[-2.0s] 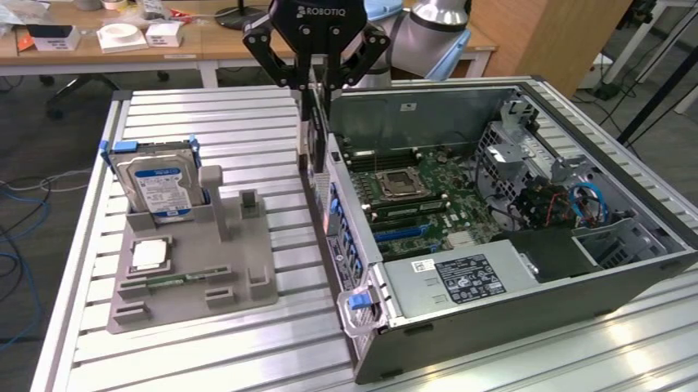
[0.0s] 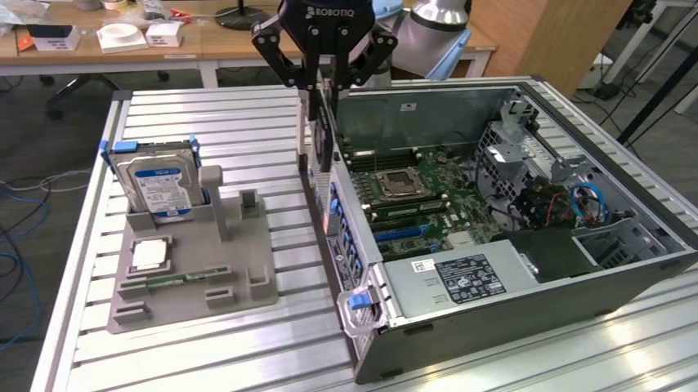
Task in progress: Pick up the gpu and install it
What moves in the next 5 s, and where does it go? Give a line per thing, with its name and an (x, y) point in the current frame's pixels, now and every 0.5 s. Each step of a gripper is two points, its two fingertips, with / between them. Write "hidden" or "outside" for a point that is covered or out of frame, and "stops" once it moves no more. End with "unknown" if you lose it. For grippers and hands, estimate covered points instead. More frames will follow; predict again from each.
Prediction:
graphics card with black fan: (324, 125) (326, 125) (327, 125) (329, 125) (331, 124) (333, 124) (334, 124) (336, 124) stops
gripper: (328, 118)/(313, 119) (330, 118)/(315, 119) (331, 118)/(316, 119) (333, 118)/(318, 119) (334, 118)/(319, 119) (335, 118)/(320, 119) (337, 118)/(322, 119) (338, 118)/(324, 118) stops

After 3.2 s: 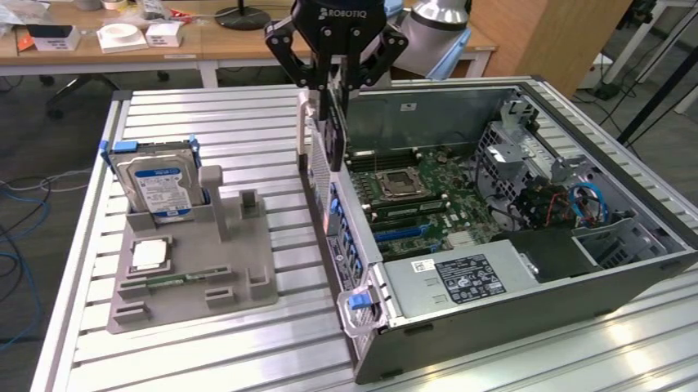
graphics card with black fan: (335, 124) (337, 124) (338, 124) (340, 124) (342, 124) (344, 124) (346, 124) (348, 124) stops
gripper: (337, 118)/(323, 119) (339, 118)/(325, 118) (341, 118)/(326, 118) (343, 118)/(328, 118) (344, 118)/(330, 118) (346, 118)/(331, 118) (348, 118)/(333, 118) (349, 118)/(335, 118) stops

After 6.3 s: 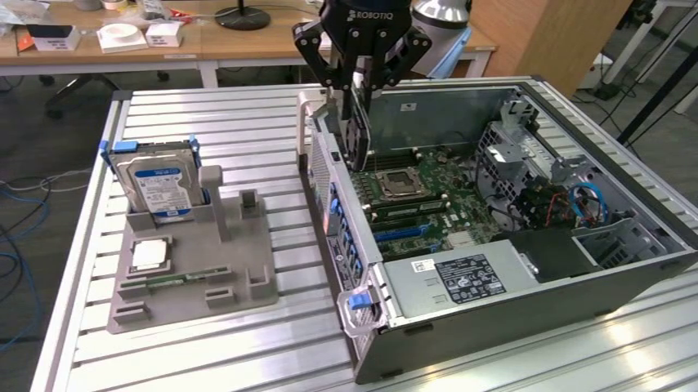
graphics card with black fan: (357, 123) (358, 123) (360, 123) (362, 123) (363, 123) (364, 123) (366, 123) stops

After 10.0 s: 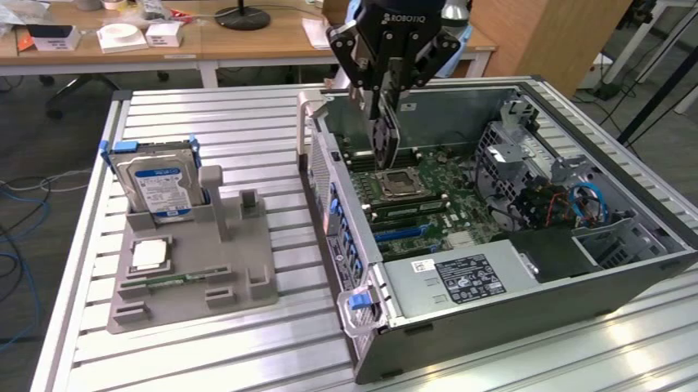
graphics card with black fan: (385, 122) (387, 122) (388, 121) (390, 121) (392, 121) (393, 121) (395, 121) (396, 121) stops
gripper: (385, 117)/(371, 118) (386, 117)/(372, 117) (387, 117)/(374, 117) (389, 117)/(375, 117) (391, 117)/(377, 117) (392, 117)/(379, 117) (394, 117)/(381, 117) (396, 117)/(383, 117) stops

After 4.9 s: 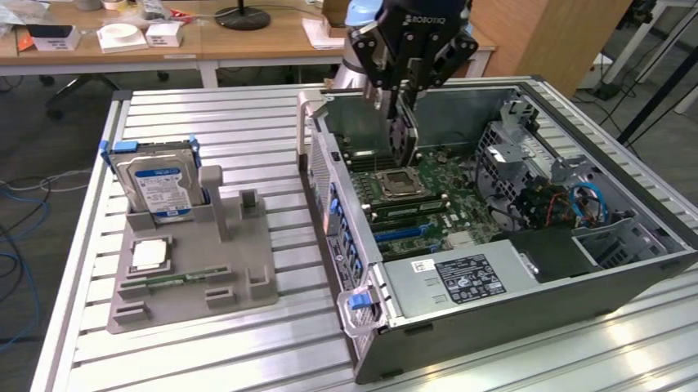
graphics card with black fan: (401, 121) (403, 121) (405, 121) (407, 120) (408, 120) (410, 120) (412, 120) (413, 120) stops
gripper: (401, 117)/(388, 117) (403, 116)/(389, 117) (404, 116)/(391, 117) (406, 116)/(393, 117) (408, 116)/(394, 117) (409, 116)/(396, 117) (411, 116)/(397, 117) (412, 116)/(399, 117) stops

